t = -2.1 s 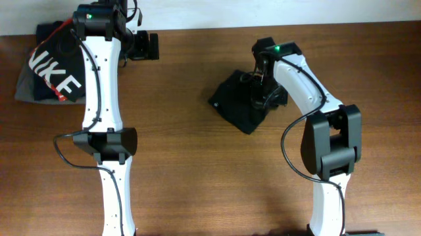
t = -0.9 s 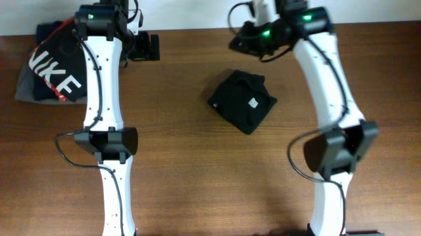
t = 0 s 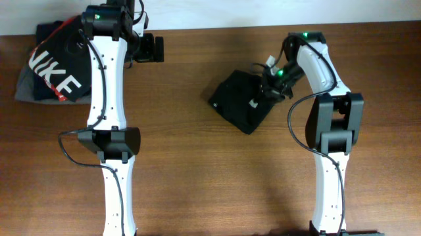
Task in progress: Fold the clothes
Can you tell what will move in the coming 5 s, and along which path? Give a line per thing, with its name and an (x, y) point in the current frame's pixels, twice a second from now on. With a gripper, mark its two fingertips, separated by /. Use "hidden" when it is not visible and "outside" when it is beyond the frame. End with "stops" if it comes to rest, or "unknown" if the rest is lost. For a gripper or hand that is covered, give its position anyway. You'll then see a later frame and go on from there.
robot's left gripper: (130, 59)/(161, 56) (130, 59)/(161, 56) (130, 59)/(161, 56) (130, 59)/(162, 56) (131, 59)/(162, 56) (131, 59)/(162, 56) (131, 59)/(162, 56) (136, 58)/(167, 57) (172, 66)/(195, 68) (210, 79)/(226, 83) (217, 86)/(232, 90)
robot's right gripper: (255, 103)/(260, 105) (269, 100)/(270, 101) (249, 70)/(250, 71) (235, 113)/(237, 114) (251, 121)/(251, 122) (262, 74)/(262, 74) (228, 89)/(229, 89) (234, 95)/(235, 96) (266, 76)/(292, 85) (272, 83)/(299, 91) (272, 83)/(299, 91)

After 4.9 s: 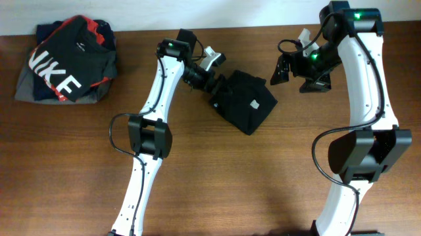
folded black garment: (243, 102) (249, 104) (243, 97) (223, 78) (179, 54) (131, 32) (85, 32) (72, 44) stops
robot's left gripper: (217, 86)/(232, 90) (231, 91)/(242, 94) (240, 94)/(241, 95) (219, 75)/(222, 76) (161, 49)/(165, 50) (116, 23)/(121, 24) (57, 32)/(63, 32) (57, 57)/(66, 55) (39, 64)/(63, 55) outside/(15, 21) (29, 22)/(36, 21)

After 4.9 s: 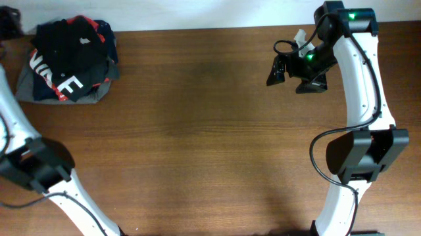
robot's left gripper: (13, 16)/(21, 15) (49, 43)/(57, 41) (19, 10)/(51, 2) (10, 24)/(57, 20) (47, 77)/(100, 90) (83, 86)/(119, 97) (101, 64)/(142, 73) (145, 95)/(190, 110) (127, 104)/(176, 117) (128, 103)/(177, 116) (125, 116)/(173, 130)
robot's right gripper: (268, 84)/(296, 91) (268, 84)/(296, 91) (274, 74)/(304, 81) (321, 125)/(363, 118) outside outside outside outside outside stops

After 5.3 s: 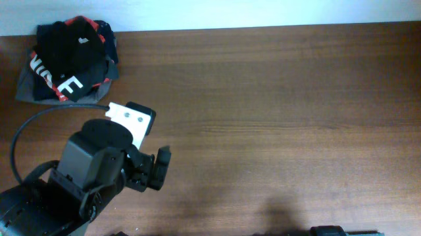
robot's left gripper: (121, 132)/(167, 146) (118, 140)/(164, 154) (118, 140)/(164, 154) (118, 140)/(164, 154) (118, 140)/(164, 154) (118, 140)/(164, 154) (118, 140)/(164, 154) (118, 140)/(164, 154) (125, 130)/(171, 144) (133, 117)/(171, 130) (100, 137)/(140, 139)
robot's right gripper: outside (357, 192)/(401, 197) (348, 139)/(380, 148) (347, 134)/(375, 152) (323, 131)/(360, 136) (301, 140)/(337, 139) (298, 143)/(333, 140) stops

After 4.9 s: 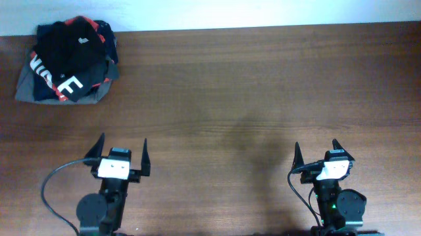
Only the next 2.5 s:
robot's left gripper: (103, 135)/(143, 138) (100, 144)/(139, 145) (103, 150)/(141, 151) stops

